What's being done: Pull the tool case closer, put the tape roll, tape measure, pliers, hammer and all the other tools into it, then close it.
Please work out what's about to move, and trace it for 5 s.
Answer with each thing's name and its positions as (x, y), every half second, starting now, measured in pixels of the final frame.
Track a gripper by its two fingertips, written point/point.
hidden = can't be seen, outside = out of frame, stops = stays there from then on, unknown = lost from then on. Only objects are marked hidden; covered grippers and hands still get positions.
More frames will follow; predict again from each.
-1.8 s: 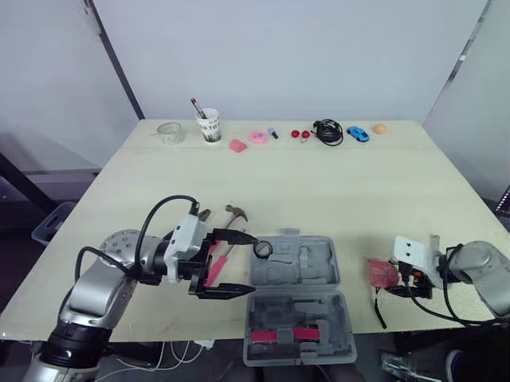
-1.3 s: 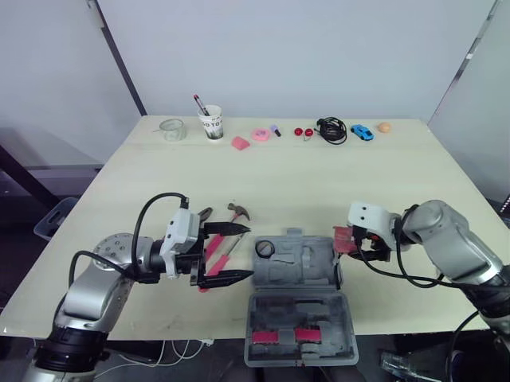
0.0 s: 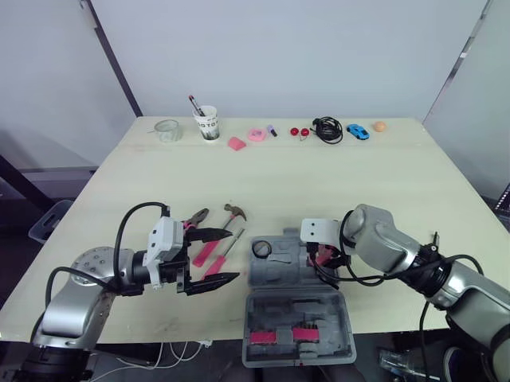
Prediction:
left gripper: (233, 233)/(240, 274) (234, 234)/(241, 274) (235, 233)/(241, 274) (235, 232)/(241, 273) (236, 232)/(241, 273) (234, 234)/(240, 274) (222, 232)/(234, 266) (185, 243)/(206, 265) (157, 256)/(184, 272) (144, 266)/(173, 279) (130, 275)/(161, 285)
right gripper: (317, 245)/(318, 265) (318, 241)/(320, 264) (315, 228)/(313, 248) (314, 231)/(310, 247) (314, 238)/(309, 254) (314, 242)/(309, 258) (329, 230)/(321, 245) (381, 243)/(362, 258) (420, 262)/(393, 278) (437, 273)/(408, 285) (454, 283)/(423, 293)

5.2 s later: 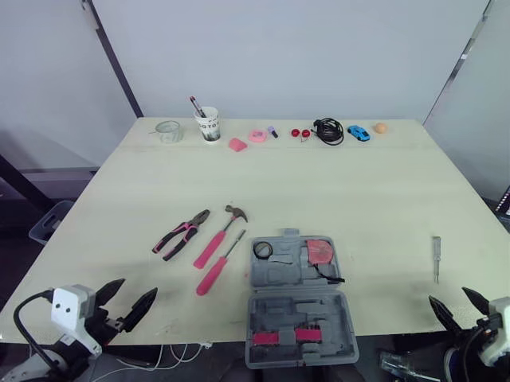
pink and black pliers: (182, 234) (182, 234) (182, 234) (183, 234) (185, 233) (186, 232) (187, 231) (187, 230) (187, 228) (187, 226) (229, 226)
left gripper: (125, 279)/(157, 288) (140, 268)/(171, 279) (155, 258)/(185, 269) (168, 248)/(197, 260) (171, 237)/(196, 249) (175, 226)/(198, 237) (182, 222)/(203, 233) (187, 220)/(206, 232) (190, 217)/(206, 229) (194, 214)/(206, 227) (237, 216)/(244, 233)
right gripper: (461, 287)/(429, 296) (430, 275)/(403, 292) (399, 262)/(377, 288) (370, 250)/(354, 283) (353, 240)/(338, 278) (342, 232)/(328, 271) (340, 229)/(326, 267) (341, 230)/(327, 268) (342, 232)/(327, 271) (342, 235)/(328, 274) (330, 228)/(319, 266)

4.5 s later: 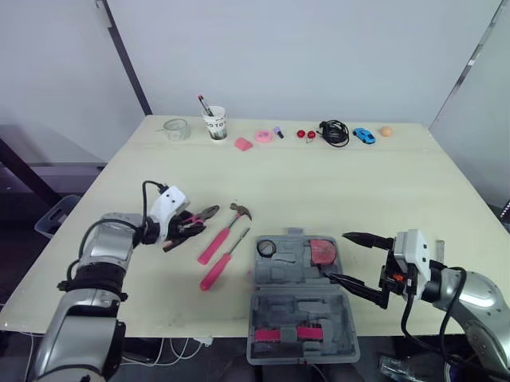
pink and black pliers: (187, 226) (229, 226) (270, 226) (300, 226) (315, 225) (329, 224) (360, 221) (397, 215) (368, 217) (304, 242) (293, 265)
left gripper: (194, 214)/(206, 227) (237, 216)/(244, 233) (281, 218)/(282, 238) (302, 219)/(300, 243) (288, 217)/(286, 245) (274, 216)/(273, 247) (250, 223)/(249, 258) (221, 234)/(220, 274) (215, 236)/(212, 276) (221, 239)/(218, 278) (224, 243)/(220, 280)
right gripper: (342, 235)/(328, 274) (330, 228)/(319, 266) (318, 222)/(310, 259) (316, 219)/(310, 252) (329, 221)/(324, 246) (341, 223)/(338, 240) (372, 223)/(369, 234) (410, 220)/(404, 230) (382, 219)/(377, 231) (320, 236)/(318, 251) (310, 257)/(310, 271)

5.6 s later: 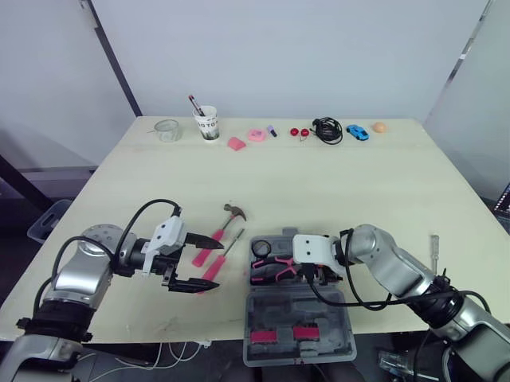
left gripper: (225, 247)/(220, 285) (225, 247)/(220, 285) (225, 247)/(220, 285) (227, 247)/(222, 286) (226, 251)/(221, 290) (226, 249)/(222, 288) (219, 247)/(223, 283) (188, 253)/(205, 279) (156, 270)/(182, 286) (147, 281)/(175, 297) (195, 270)/(210, 300)
right gripper: (302, 263)/(302, 276) (301, 265)/(301, 278) (286, 249)/(286, 268) (284, 256)/(285, 265) (284, 260)/(285, 265) (283, 261)/(285, 266) (295, 243)/(296, 247) (355, 238)/(349, 244) (445, 271)/(414, 282) (463, 290)/(430, 298) (401, 268)/(382, 288)

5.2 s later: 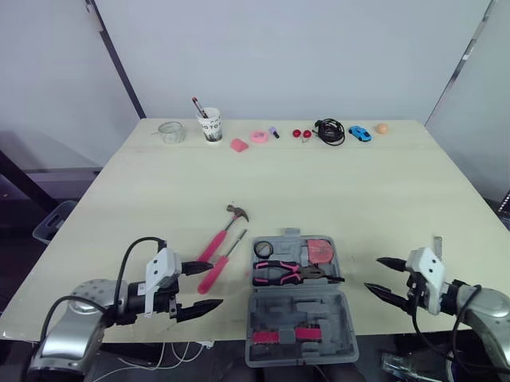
pink tape measure: (320, 251) (320, 251) (320, 251) (321, 251) (322, 251) (322, 248) (320, 240) (318, 230) stops
pink and black pliers: (285, 273) (285, 273) (288, 272) (289, 272) (290, 271) (290, 267) (288, 259) (288, 247) stops
grey tool case: (298, 301) (298, 301) (298, 301) (299, 301) (301, 300) (301, 295) (299, 285) (297, 270) stops
black tape roll: (263, 249) (263, 249) (263, 249) (264, 249) (266, 248) (266, 245) (265, 237) (266, 227) stops
left gripper: (214, 266)/(224, 301) (242, 286)/(244, 290) (248, 288)/(250, 292) (254, 289)/(256, 292) (259, 287)/(260, 290) (260, 283)/(260, 285) (259, 274)/(258, 276) (259, 260)/(259, 262) (262, 257)/(262, 259) stops
right gripper: (376, 259)/(363, 283) (356, 284)/(356, 287) (348, 285)/(348, 288) (340, 286)/(340, 288) (337, 286)/(337, 288) (337, 283)/(337, 285) (334, 273)/(334, 275) (331, 260)/(331, 262) stops

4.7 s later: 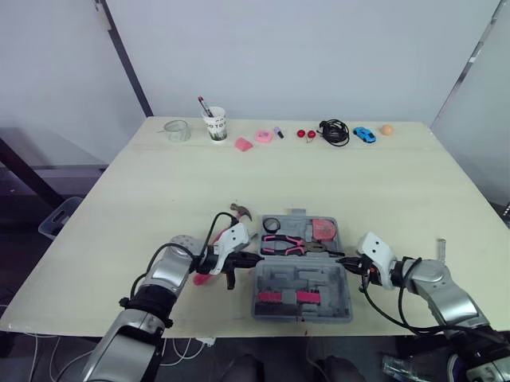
left gripper: (265, 258)/(265, 259) (262, 259)/(262, 260) (262, 259)/(262, 260) (262, 259)/(262, 260) (261, 259)/(261, 260) (261, 258)/(261, 260) (261, 258)/(261, 259) (261, 258)/(261, 259) (261, 258)/(261, 259) (248, 258)/(248, 261) (206, 258)/(218, 267)
right gripper: (335, 260)/(335, 262) (333, 258)/(334, 260) (333, 258)/(334, 260) (333, 258)/(333, 260) (332, 259)/(333, 260) (332, 258)/(332, 260) (331, 257)/(331, 259) (331, 256)/(331, 259) (336, 258)/(336, 260) (348, 254)/(348, 256) (397, 255)/(381, 261)

